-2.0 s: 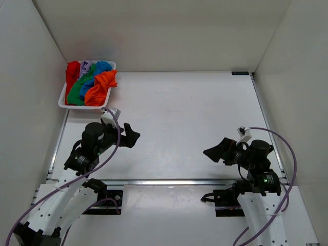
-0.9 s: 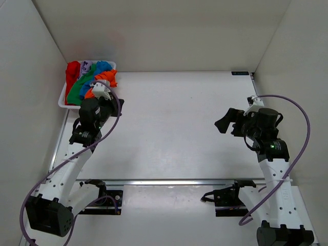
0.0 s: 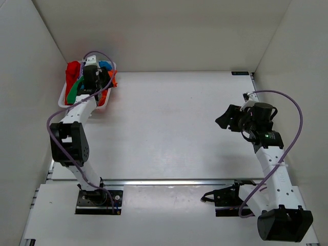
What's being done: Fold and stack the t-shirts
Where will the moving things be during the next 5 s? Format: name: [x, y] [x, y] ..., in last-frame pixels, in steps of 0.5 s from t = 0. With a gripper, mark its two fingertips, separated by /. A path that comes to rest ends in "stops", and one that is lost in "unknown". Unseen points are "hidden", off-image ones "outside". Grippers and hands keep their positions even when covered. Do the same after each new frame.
orange t-shirt: [100, 89] [100, 89] [122, 85] [157, 91] [169, 122] [170, 125] [170, 125] [169, 123] [173, 116] [183, 114] [183, 105]
robot's left gripper: [101, 84]/[112, 80] [102, 82]/[102, 81] [110, 56]/[111, 56] [150, 57]/[150, 57] [150, 120]/[159, 118] [150, 138]/[159, 136] [142, 141]/[150, 139] [145, 137]/[145, 137] [121, 90]/[121, 90] [104, 66]/[104, 66] [148, 47]/[148, 47]
robot's right gripper: [217, 120]/[225, 121] [215, 120]/[223, 121] [213, 123]/[221, 124] [215, 124]/[223, 125] [210, 128]/[220, 130] [199, 124]/[207, 126] [192, 123]/[199, 125] [193, 125]/[193, 125] [237, 84]/[237, 84] [262, 81]/[262, 81] [254, 67]/[254, 67]

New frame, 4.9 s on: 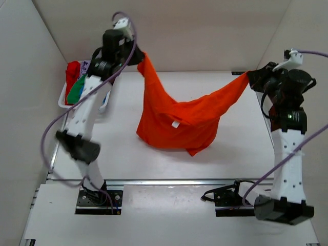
orange t-shirt: [182, 116] [184, 76] [161, 108] [163, 108] [164, 109] [164, 110] [163, 110] [169, 109] [176, 107] [180, 109] [180, 109]
robot's left gripper: [145, 51]/[145, 51] [121, 31]/[121, 31] [128, 83]/[135, 80] [150, 132]/[158, 130] [161, 151]/[169, 149] [157, 149]/[160, 148] [151, 147]/[151, 147] [146, 147]/[146, 147] [141, 116]/[141, 116] [128, 120]/[137, 120] [138, 123]/[138, 123]
robot's right gripper: [249, 73]/[249, 73] [254, 73]/[254, 73] [176, 144]/[176, 144] [165, 145]/[165, 145] [184, 140]/[193, 140] [200, 109]/[211, 112] [196, 92]/[206, 93] [201, 89]/[201, 89] [223, 109]/[223, 109] [227, 127]/[227, 127] [225, 128]/[225, 128]

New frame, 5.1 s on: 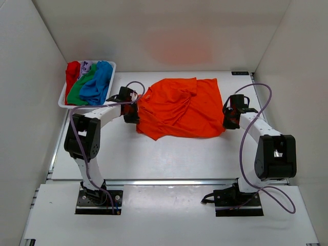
orange t-shirt: [180, 109] [180, 109] [180, 109] [180, 109] [183, 104] [185, 98] [181, 112] [178, 86] [172, 101] [178, 118] [178, 119]
robot's left gripper: [138, 122]/[138, 122] [144, 129]/[152, 129] [135, 139]/[144, 136] [140, 136]/[147, 133] [139, 114]/[139, 114] [109, 42]/[109, 42] [135, 62]/[135, 62] [120, 35]/[120, 35] [136, 127]/[136, 127] [134, 137]/[134, 137] [132, 128]/[132, 128]
robot's right gripper: [225, 127]/[225, 127] [226, 128]/[226, 128] [225, 128]/[225, 128] [224, 128]/[224, 128] [229, 120]/[229, 120] [256, 79]/[256, 79] [237, 77]/[237, 77] [254, 52]/[254, 52] [232, 121]/[232, 121] [231, 143]/[231, 143] [230, 149]/[230, 149]

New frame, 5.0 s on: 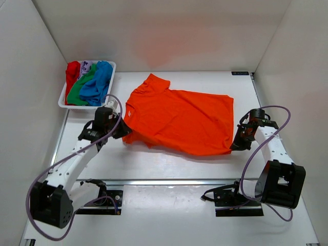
robot's left gripper: [132, 129]/[132, 129] [134, 116]/[134, 116] [135, 109]/[135, 109] [128, 109]/[135, 106] [131, 130]/[137, 128] [130, 134]/[134, 134] [131, 144]/[132, 144] [126, 141]/[131, 141] [135, 86]/[143, 85] [134, 88]/[142, 86] [138, 88]/[146, 87]
robot's right gripper: [230, 149]/[230, 149] [231, 144]/[231, 144] [232, 134]/[232, 134] [231, 127]/[237, 130] [229, 142]/[231, 143] [232, 144]/[232, 144] [235, 146]/[235, 146] [236, 145]/[238, 146] [232, 113]/[241, 116] [227, 103]/[237, 108] [226, 100]/[235, 105]

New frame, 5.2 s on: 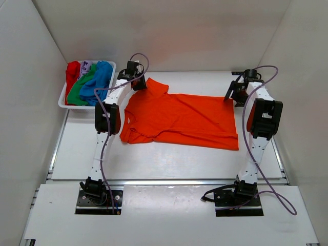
orange t-shirt: [178, 117] [178, 117] [178, 117] [178, 117] [178, 117] [178, 117] [178, 119] [179, 123] [178, 127] stops
robot's left gripper: [141, 90]/[146, 89] [145, 88]/[145, 88] [145, 86]/[145, 86] [145, 86]/[145, 86] [145, 87]/[145, 87] [145, 88]/[145, 88] [143, 89]/[143, 89] [135, 102]/[135, 102] [131, 117]/[131, 117] [124, 123]/[128, 122] [139, 134]/[144, 133]
robot's right gripper: [225, 101]/[234, 106] [227, 96]/[230, 98] [229, 97]/[229, 97] [229, 95]/[234, 97] [231, 100]/[231, 100] [230, 102]/[231, 102] [231, 107]/[231, 107] [236, 114]/[236, 114] [235, 126]/[235, 126] [236, 129]/[245, 133] [222, 118]/[222, 118]

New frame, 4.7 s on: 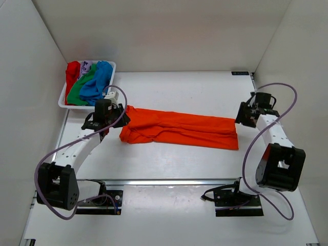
orange t-shirt: [178, 128] [178, 128] [174, 130] [170, 131] [170, 131] [173, 126] [172, 125] stops
robot's left gripper: [126, 120]/[131, 119] [141, 130]/[145, 129] [156, 97]/[159, 96] [154, 94]/[158, 93] [145, 107]/[150, 106] [155, 98]/[159, 97] [155, 95]/[159, 93] [146, 117]/[154, 116] [151, 159]/[159, 159] [158, 169]/[159, 169] [157, 172]/[157, 172]
robot's right gripper: [236, 122]/[241, 123] [222, 125]/[222, 125] [193, 153]/[193, 153] [182, 156]/[182, 156] [187, 157]/[187, 157] [188, 161]/[188, 161] [181, 161]/[181, 161] [186, 149]/[196, 148] [190, 167]/[198, 168] [190, 170]/[190, 170] [193, 174]/[193, 174]

